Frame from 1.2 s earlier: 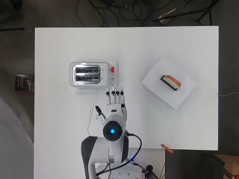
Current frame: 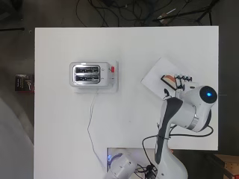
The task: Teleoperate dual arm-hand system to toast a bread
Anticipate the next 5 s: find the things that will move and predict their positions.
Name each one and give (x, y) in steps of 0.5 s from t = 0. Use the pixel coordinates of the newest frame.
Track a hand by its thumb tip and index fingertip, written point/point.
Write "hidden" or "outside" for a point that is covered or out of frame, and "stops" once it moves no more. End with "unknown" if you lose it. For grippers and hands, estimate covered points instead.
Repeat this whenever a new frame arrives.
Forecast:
slice of bread with brown crust: (172, 81) (159, 74) (147, 66) (104, 64) (83, 65) (89, 66) (86, 68) stops
five-fingered robot hand: (165, 89)/(175, 76) (155, 80)/(161, 69) (144, 70)/(148, 61) (104, 67)/(103, 60) (84, 68)/(81, 61) (89, 69)/(86, 61) (86, 72)/(83, 63) (85, 73)/(83, 57) (84, 75)/(84, 52) (99, 65)/(107, 45) (110, 62)/(122, 47)

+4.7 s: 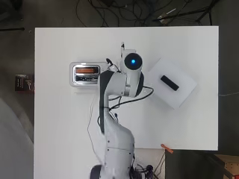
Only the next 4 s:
five-fingered robot hand: (107, 59)/(122, 43) (112, 65)/(121, 50) (116, 69)/(123, 57) (116, 74)/(120, 63) (115, 74)/(120, 62) (112, 69)/(117, 57) (110, 67)/(115, 54) (111, 68)/(116, 58) (103, 63)/(115, 47)

